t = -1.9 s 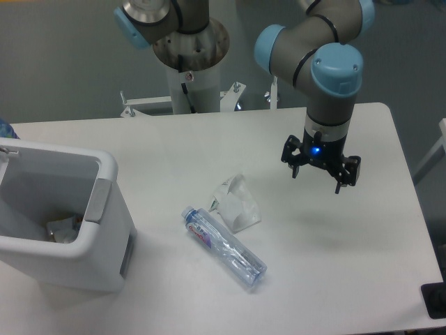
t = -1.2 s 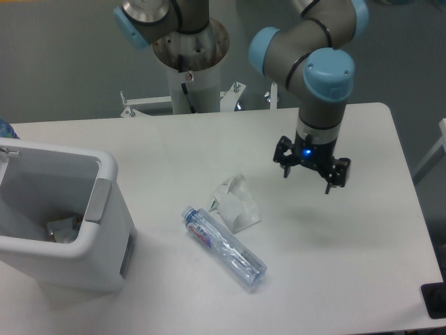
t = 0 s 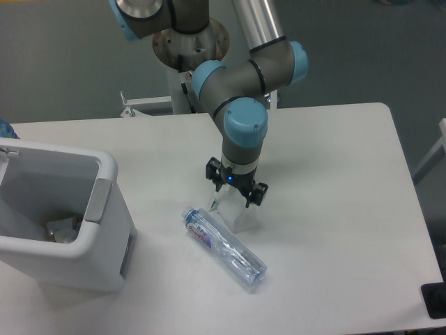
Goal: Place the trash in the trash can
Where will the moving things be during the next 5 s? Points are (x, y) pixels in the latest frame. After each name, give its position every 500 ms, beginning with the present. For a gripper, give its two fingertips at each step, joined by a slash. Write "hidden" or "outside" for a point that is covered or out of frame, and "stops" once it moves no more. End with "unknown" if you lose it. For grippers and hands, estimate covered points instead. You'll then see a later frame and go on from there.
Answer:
crumpled white plastic wrapper: (236, 205) (235, 212) (252, 215) (270, 218) (254, 222) (205, 225) (117, 206) (72, 203) (72, 225) (74, 229) (74, 229)
gripper: (249, 206)/(221, 190) (232, 203)/(232, 203) (241, 202)/(241, 202) (270, 197)/(270, 197) (261, 209)/(261, 209) (199, 206)/(199, 206) (106, 184)/(106, 184) (68, 183)/(57, 177) (83, 190)/(33, 163) (221, 216)/(168, 203) (285, 221)/(240, 222)

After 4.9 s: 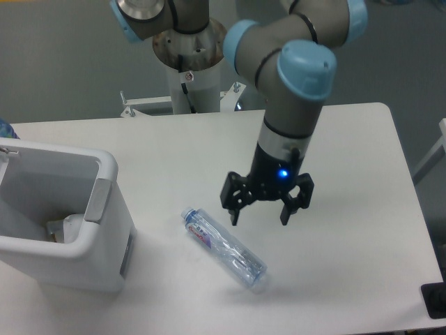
clear plastic water bottle: (225, 247) (225, 247) (225, 247) (225, 247) (225, 247) (223, 246) (229, 242) (233, 243) (236, 246) (242, 255) (215, 257)
gripper: (281, 221)/(235, 221) (291, 227)/(249, 233) (283, 236)/(243, 245) (273, 254)/(235, 265) (271, 259)/(235, 271) (268, 264)/(232, 276) (262, 267)/(234, 276) (257, 271)/(239, 277) (259, 274)/(241, 280) (267, 282)/(247, 287) (242, 284)/(216, 283)

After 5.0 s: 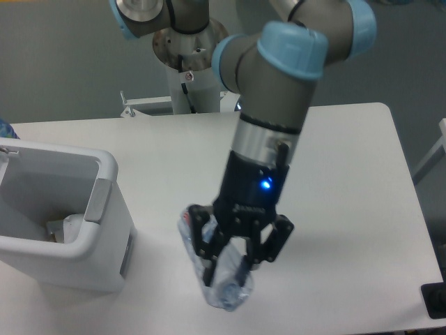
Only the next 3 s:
clear plastic water bottle: (215, 257) (130, 229) (43, 209) (43, 208) (60, 206) (80, 204) (80, 204)
gripper: (242, 284)/(216, 283) (130, 256)/(99, 246) (42, 239)/(9, 225) (22, 244)/outside (34, 235)/outside (187, 248)/(124, 229) (308, 233)/(259, 223)

